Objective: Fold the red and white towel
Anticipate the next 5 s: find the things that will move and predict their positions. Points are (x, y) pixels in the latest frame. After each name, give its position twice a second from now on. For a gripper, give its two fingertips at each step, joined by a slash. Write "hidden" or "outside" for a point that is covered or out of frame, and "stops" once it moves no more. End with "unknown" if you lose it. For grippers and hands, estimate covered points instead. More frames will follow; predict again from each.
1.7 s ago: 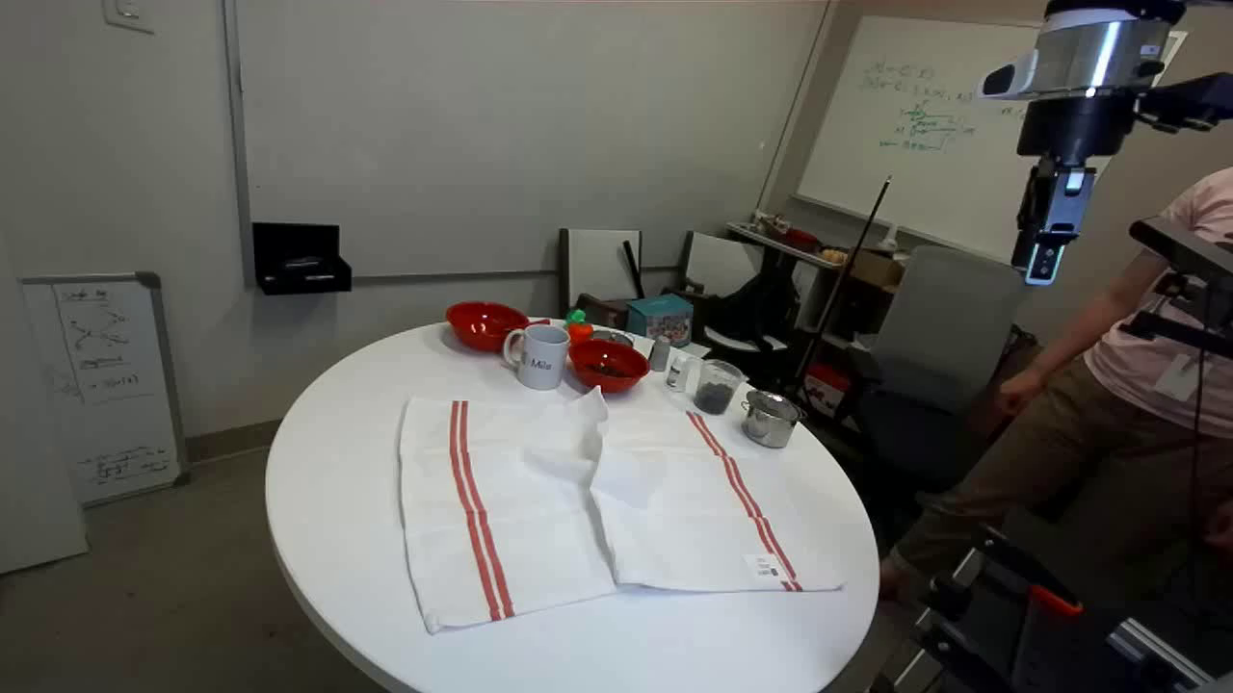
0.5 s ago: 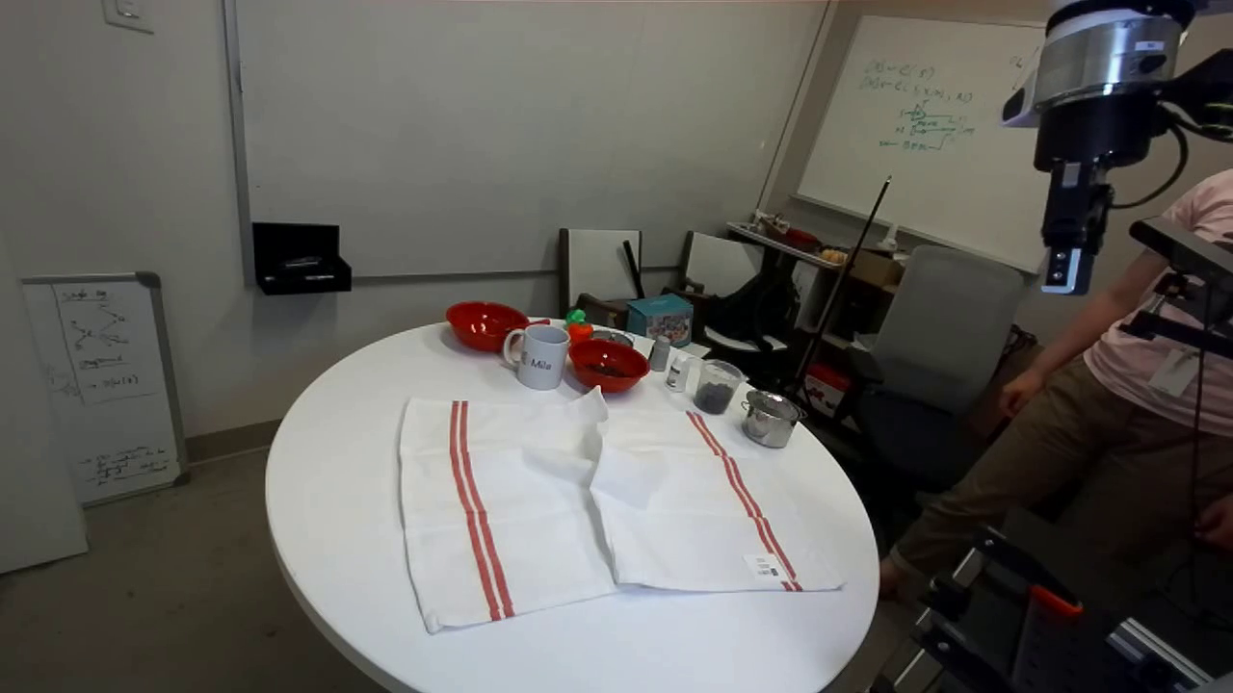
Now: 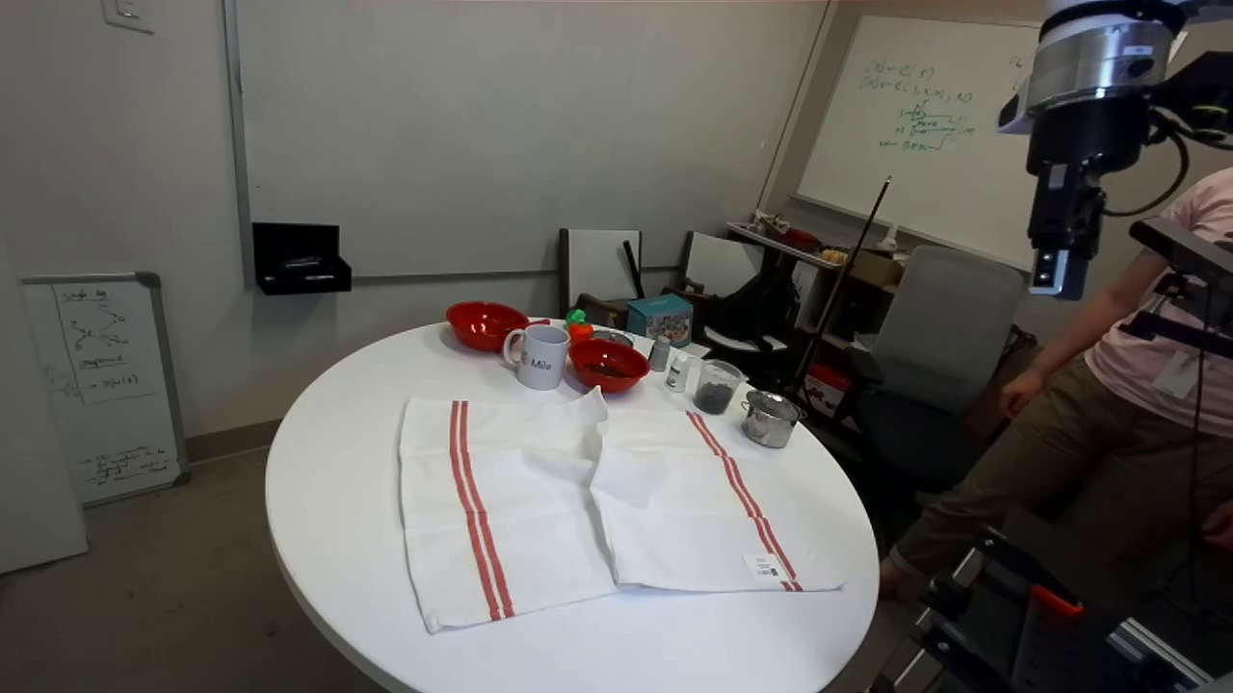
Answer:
gripper: (1064, 298)/(1042, 295) (922, 295)/(892, 292) (793, 289)/(746, 290) (717, 306)/(661, 306) (712, 312)/(657, 313) (702, 349)/(644, 350) (671, 373)/(611, 370) (641, 407)/(583, 407) (634, 438)/(576, 443) (627, 453)/(596, 457) (607, 428)/(607, 428)

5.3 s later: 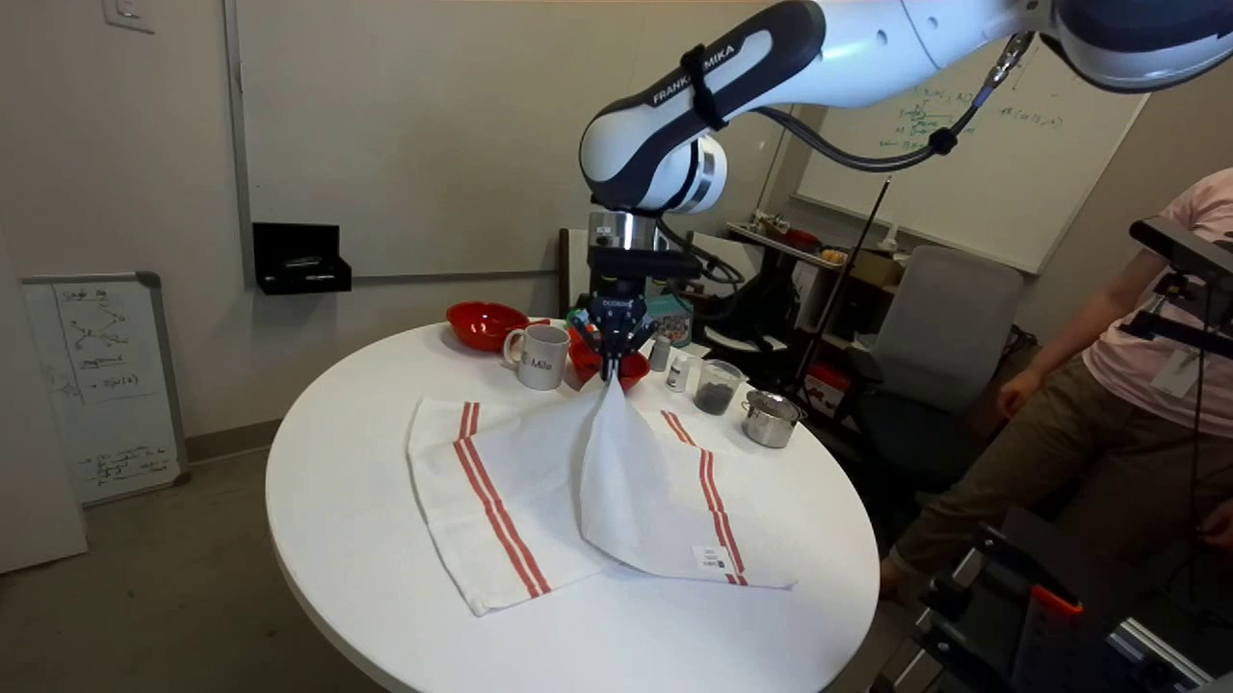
white towel with red stripes: (589, 491) (608, 464) (619, 433) (626, 420) (626, 448) (624, 463) (624, 470) stops
gripper: (612, 385)/(611, 385) (632, 334)/(632, 334) (655, 274)/(654, 274) (660, 274)/(659, 274) (645, 328)/(644, 328) (618, 372)/(617, 372) (637, 425)/(636, 425) (639, 468)/(638, 468) (636, 472)/(632, 464) (644, 442)/(625, 424) (651, 395)/(616, 378)

